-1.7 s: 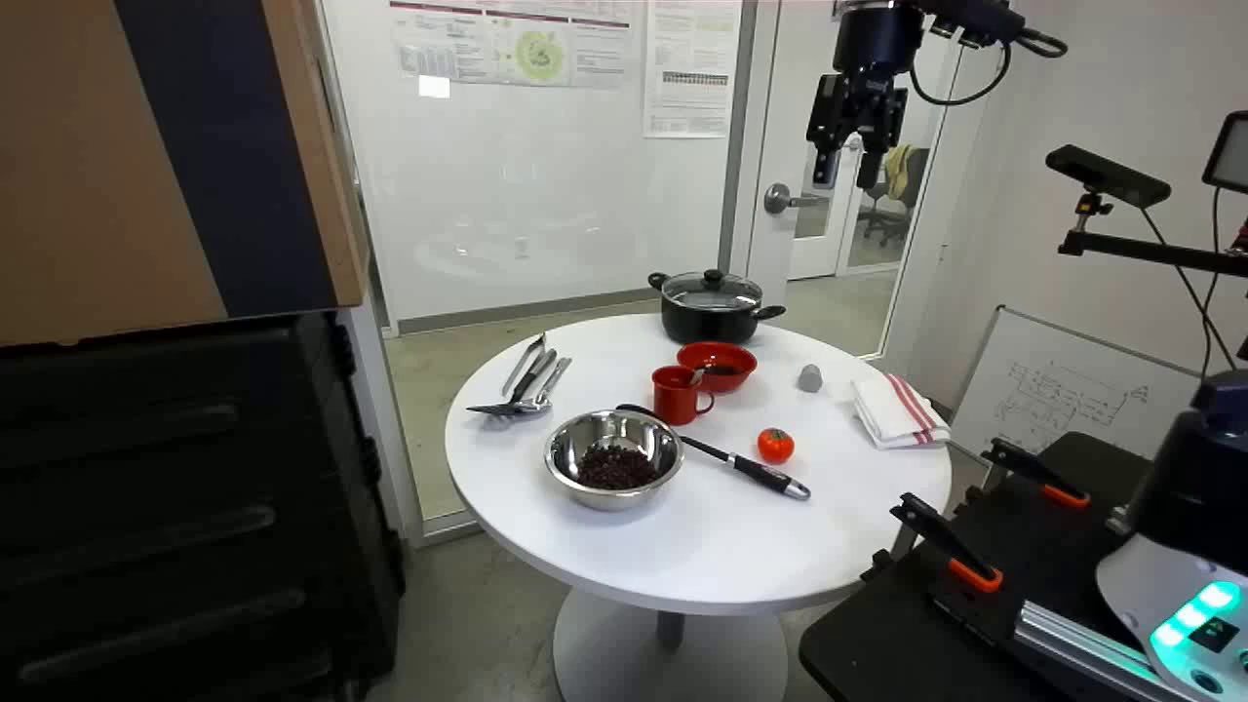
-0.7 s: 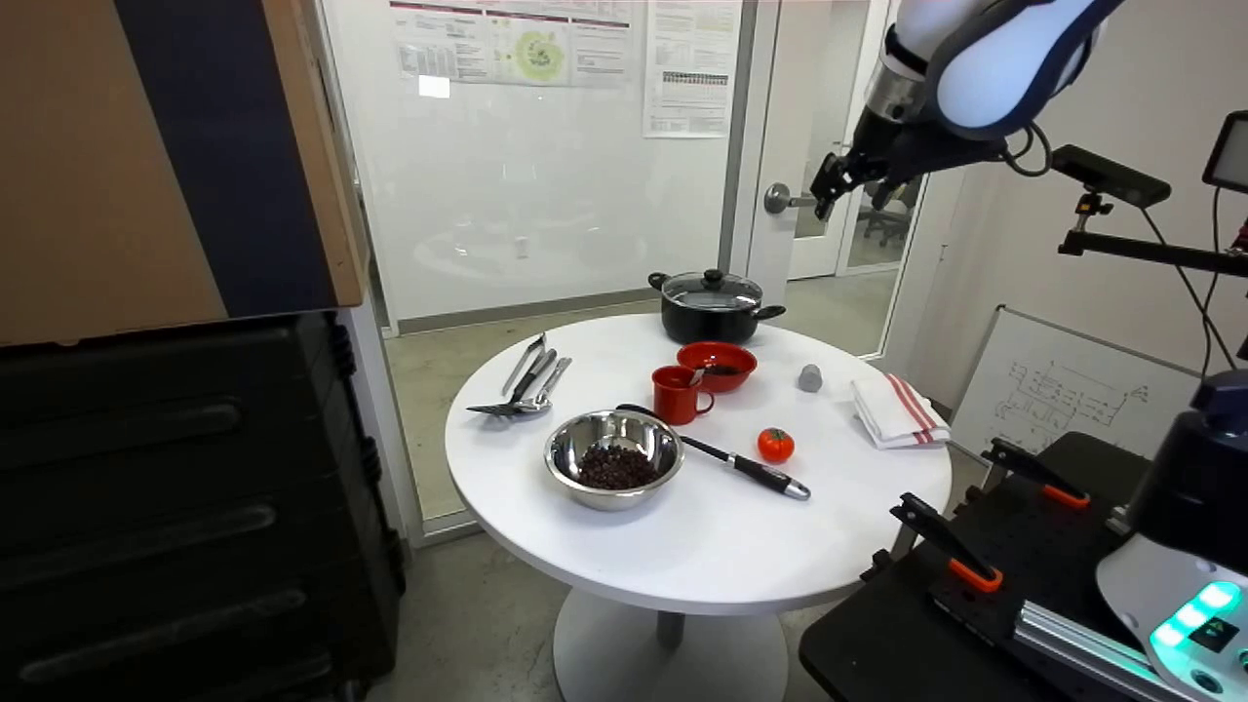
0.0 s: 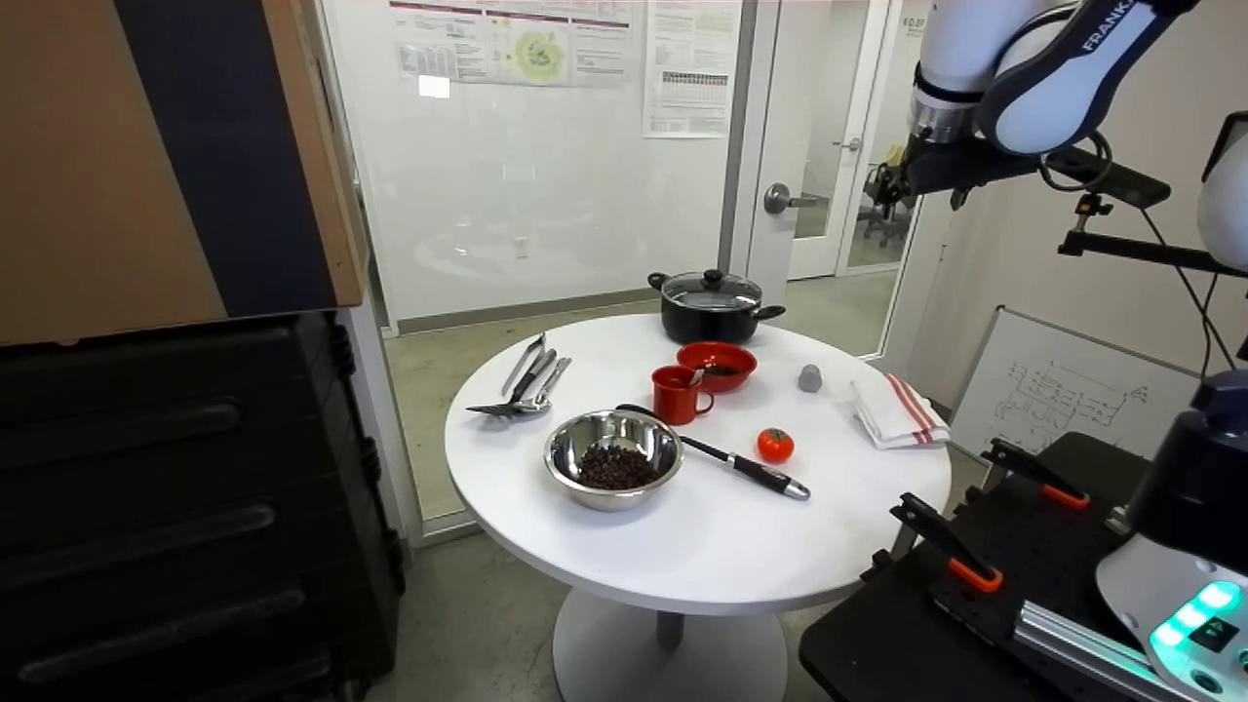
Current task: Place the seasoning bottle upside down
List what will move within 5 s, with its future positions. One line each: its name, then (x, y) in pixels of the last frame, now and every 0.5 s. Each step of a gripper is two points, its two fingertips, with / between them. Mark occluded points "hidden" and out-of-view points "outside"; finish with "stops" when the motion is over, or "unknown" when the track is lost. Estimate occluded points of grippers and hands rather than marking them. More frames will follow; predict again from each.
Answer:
gripper: (949, 206)/(889, 217) (928, 198)/(869, 203) (932, 214)/(872, 218) (936, 298)/(878, 304) (925, 325)/(870, 332) (899, 335)/(846, 340) (851, 342)/(802, 342) (835, 356)/(790, 355) (825, 373)/(782, 376) (828, 371)/(785, 373) (836, 375)/(793, 374)

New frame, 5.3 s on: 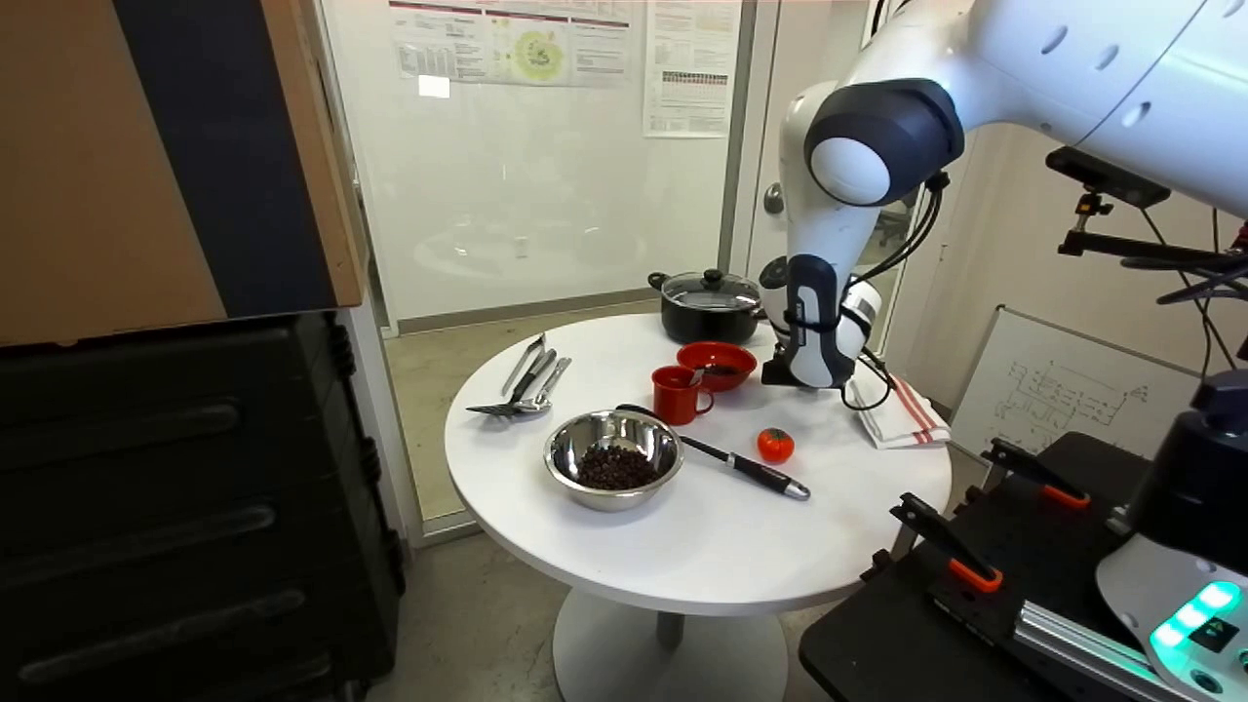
grey seasoning bottle: hidden hidden hidden (804, 369) (817, 353) (830, 375) (833, 412) stops
gripper: (840, 379)/(797, 376) (832, 385)/(801, 381) (825, 383)/(803, 380) (816, 377)/(793, 375) (832, 357)/(807, 357) (849, 377)/(821, 379) (857, 410)/(828, 415) (857, 403)/(828, 408) stops

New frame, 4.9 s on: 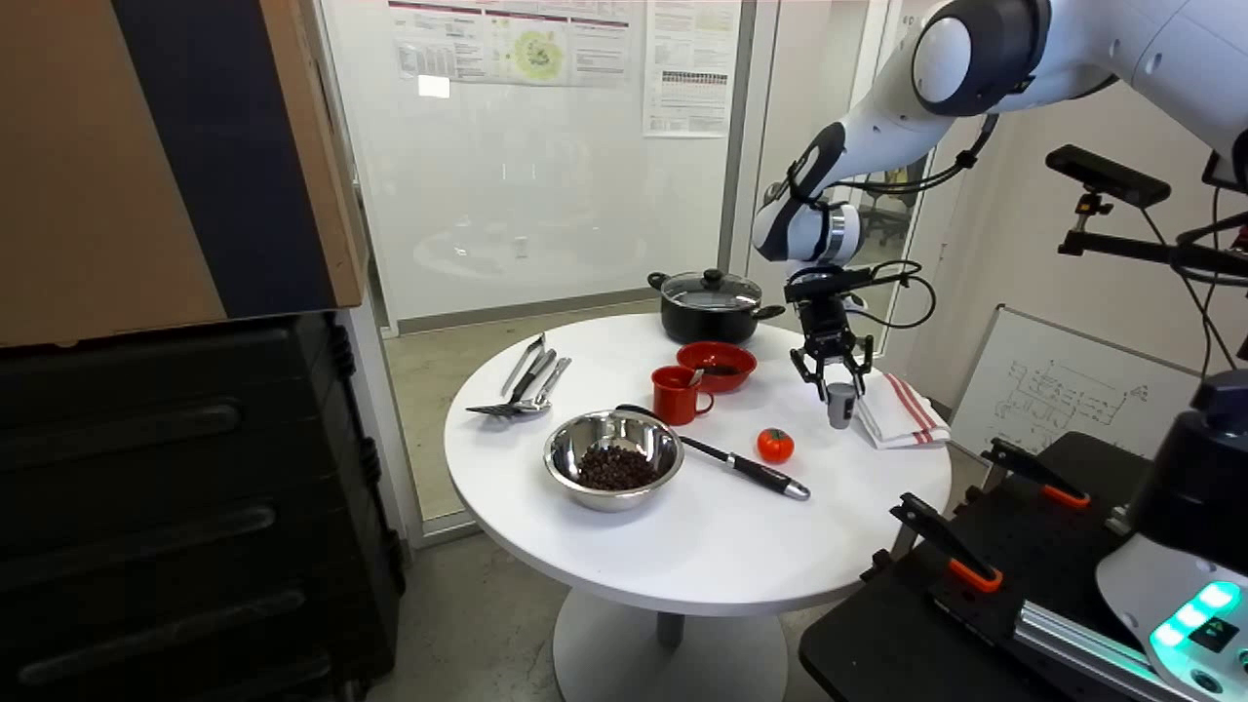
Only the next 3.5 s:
gripper: (861, 397)/(832, 402) (866, 411)/(837, 418) (852, 410)/(825, 415) (838, 409)/(811, 412) (838, 409)/(800, 412) (842, 407)/(791, 410) (845, 398)/(794, 401) (859, 368)/(805, 371)

